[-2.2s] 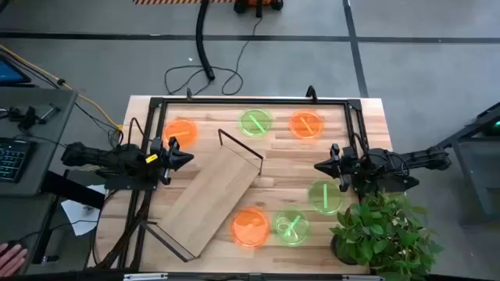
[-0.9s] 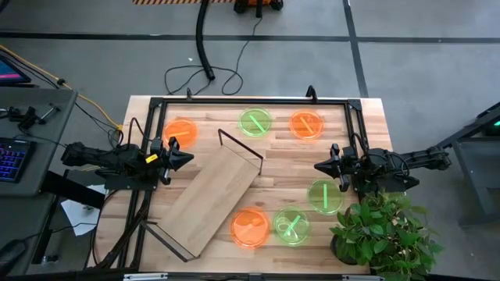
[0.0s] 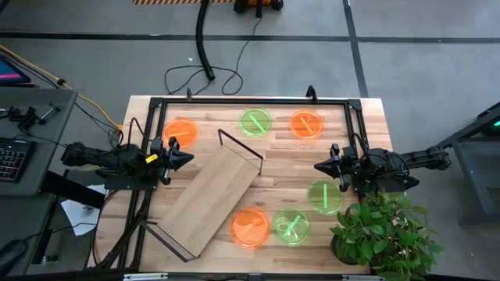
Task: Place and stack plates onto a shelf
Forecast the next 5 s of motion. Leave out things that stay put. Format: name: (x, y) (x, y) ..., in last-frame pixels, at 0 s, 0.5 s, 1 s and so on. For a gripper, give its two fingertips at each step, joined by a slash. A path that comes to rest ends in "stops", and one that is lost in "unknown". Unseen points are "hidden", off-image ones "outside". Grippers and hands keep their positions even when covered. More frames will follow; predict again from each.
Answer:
orange plate: (306, 125) (306, 125) (306, 125) (306, 125) (306, 125) (306, 125) (305, 124) (300, 122) (292, 117) (278, 117) (251, 161)
robot's right gripper: (315, 167)/(315, 167) (315, 167)/(315, 167) (335, 124)/(335, 124) (320, 131)/(320, 131) (314, 135)/(318, 137) (319, 131)/(324, 134) (315, 129)/(319, 133) (315, 128)/(315, 128) (307, 120)/(307, 120) (297, 111)/(297, 111) (267, 151)/(267, 151)

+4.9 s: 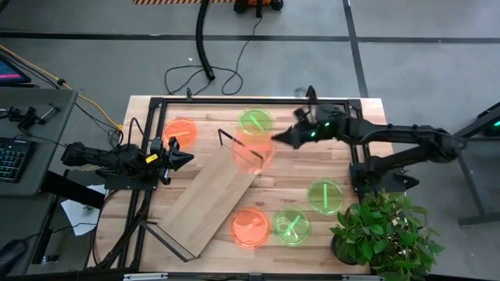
orange plate: (253, 151) (242, 183) (233, 180) (229, 172) stops
green plate: (326, 197) (326, 197) (326, 197) (326, 197) (326, 197) (326, 197) (326, 197) (326, 197) (326, 197) (325, 196) (320, 188)
robot's right gripper: (271, 140)/(271, 140) (259, 183)/(259, 183) (250, 180)/(250, 180) (245, 175)/(245, 175) (244, 174)/(245, 175) (241, 181)/(246, 184) (264, 192)/(270, 192) (312, 189)/(320, 186) (328, 194)/(334, 190) (323, 196)/(327, 194) (314, 183)/(314, 183)

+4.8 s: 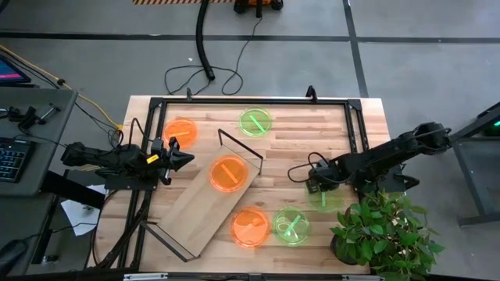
green plate: (324, 194) (314, 179) (304, 164) (302, 161) (302, 161) (300, 160) (297, 159) (295, 155) (293, 174) (279, 187) (251, 198)
robot's right gripper: (321, 188)/(321, 188) (304, 160)/(304, 160) (308, 148)/(308, 148) (321, 158)/(328, 158) (315, 160)/(322, 163) (314, 159)/(320, 161) (314, 160)/(314, 160) (312, 153)/(312, 153) (311, 166)/(311, 166) (298, 178)/(298, 178) (271, 188)/(271, 188)

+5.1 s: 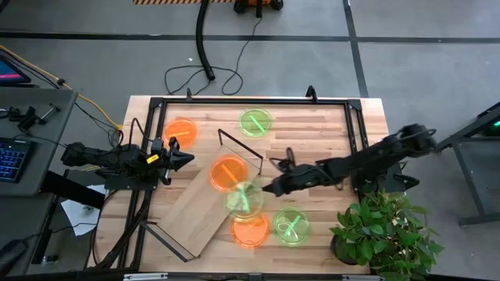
green plate: (245, 200) (228, 202) (212, 204) (199, 207) stops
robot's left gripper: (194, 158)/(194, 158) (194, 158)/(194, 158) (194, 158)/(194, 158) (194, 158)/(194, 158) (194, 158)/(194, 158) (194, 158)/(194, 158) (194, 157)/(194, 157) (174, 123)/(174, 123) (173, 122)/(177, 123) (185, 135)/(190, 137) (190, 136)/(194, 138)
robot's right gripper: (263, 189)/(263, 189) (222, 199)/(222, 199) (218, 198)/(218, 198) (217, 199)/(217, 199) (214, 202)/(222, 200) (277, 189)/(286, 181) (295, 171)/(300, 168) (296, 157)/(300, 156) stops

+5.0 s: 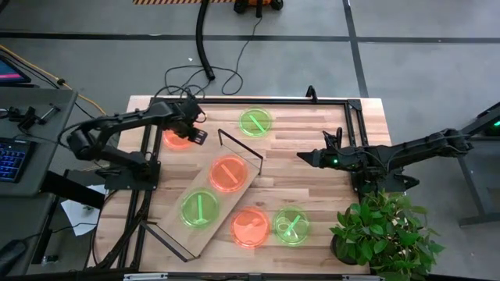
orange plate: (180, 133) (179, 133) (178, 133) (178, 128) (185, 131) (205, 154) (222, 171) (227, 170) stops
robot's left gripper: (190, 136)/(194, 138) (191, 138)/(195, 140) (190, 137)/(193, 140) (189, 135)/(189, 135) (184, 121)/(184, 121) (186, 172)/(186, 172) (212, 182)/(212, 182) (217, 181)/(217, 181) (222, 177)/(222, 177) (222, 178)/(222, 181) (216, 175)/(214, 184)

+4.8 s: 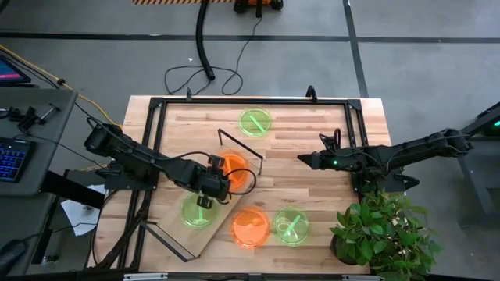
green plate: (255, 123) (255, 123) (255, 123) (255, 123) (253, 124) (251, 126) (251, 126) (249, 126) (245, 126) (243, 118) (244, 108)
robot's left gripper: (221, 177)/(220, 184) (218, 153)/(220, 161) (200, 125)/(203, 130) (201, 121)/(205, 126) (198, 118)/(201, 123) (192, 114)/(196, 118) stops
robot's right gripper: (298, 156)/(302, 156) (292, 151)/(297, 152) (274, 125)/(283, 127) (264, 124)/(273, 127) (269, 123)/(269, 123) (288, 130)/(288, 130) (271, 124)/(276, 125) (258, 122)/(265, 123) (256, 125)/(256, 125) (256, 106)/(256, 106) (253, 104)/(253, 104)

